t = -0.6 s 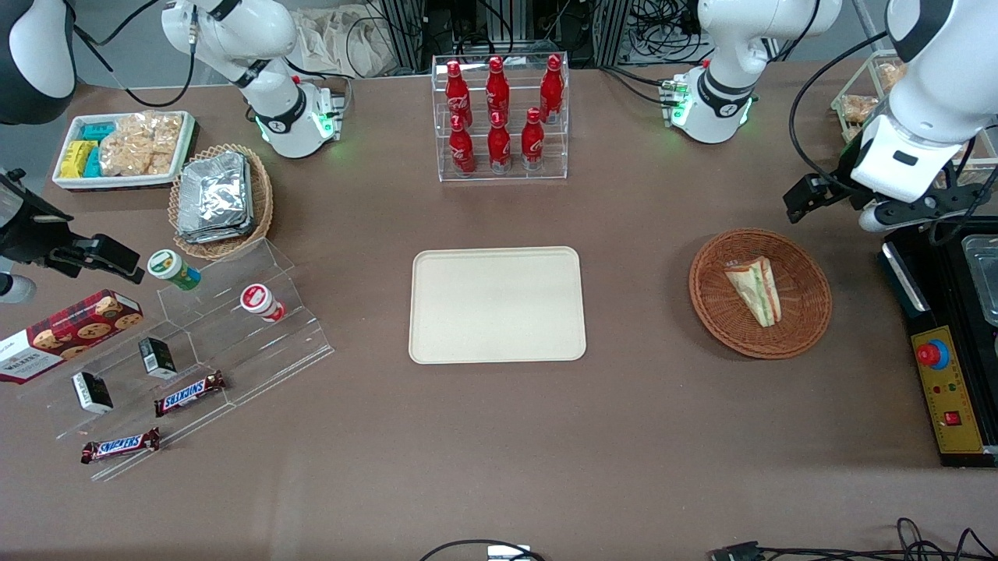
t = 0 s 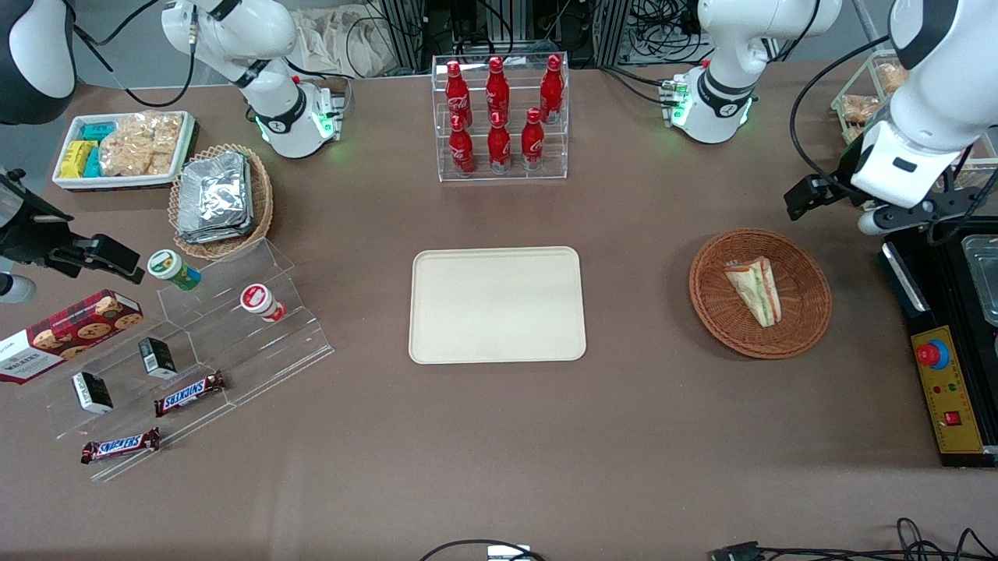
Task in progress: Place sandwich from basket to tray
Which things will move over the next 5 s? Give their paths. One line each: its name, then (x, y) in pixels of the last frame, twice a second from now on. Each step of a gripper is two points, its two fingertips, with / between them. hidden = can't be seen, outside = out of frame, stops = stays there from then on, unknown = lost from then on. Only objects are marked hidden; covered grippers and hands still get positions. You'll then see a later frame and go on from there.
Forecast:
wrapped triangular sandwich: (756, 290) (756, 290) (756, 290) (756, 290) (755, 290) (761, 280) (797, 241) hidden hidden hidden hidden
gripper: (793, 215)/(851, 201) (778, 255)/(824, 240) (756, 287)/(797, 273) (738, 301)/(776, 288) (740, 300)/(766, 291) (749, 292)/(761, 287) (791, 247)/(805, 243) (774, 219)/(791, 215) (603, 222)/(623, 218) (561, 276)/(578, 273) (554, 299)/(569, 298)

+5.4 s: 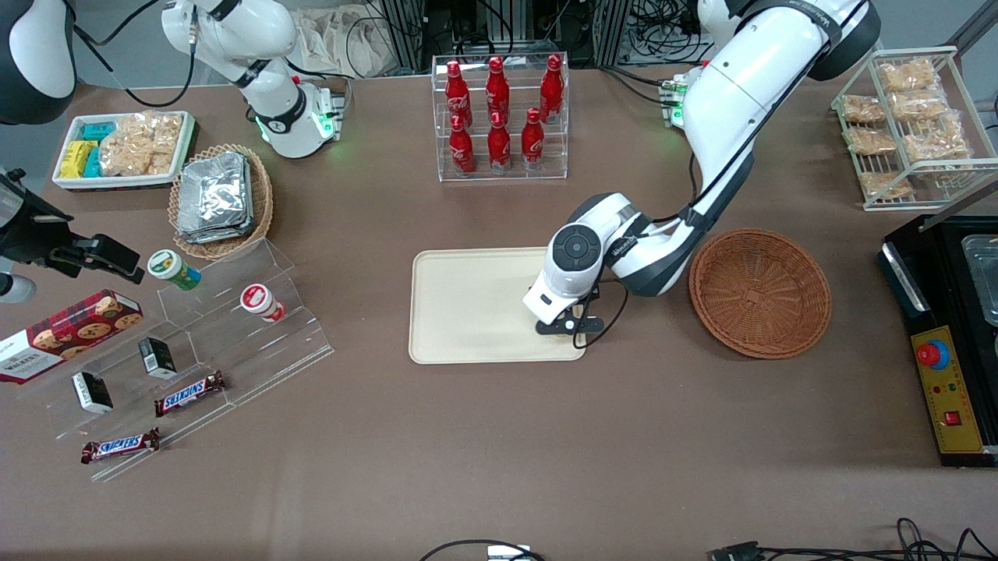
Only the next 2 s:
gripper: (553, 304)/(570, 303) (541, 304)/(581, 302) (554, 297)/(600, 288) (669, 268)/(722, 249) (807, 227)/(863, 212)

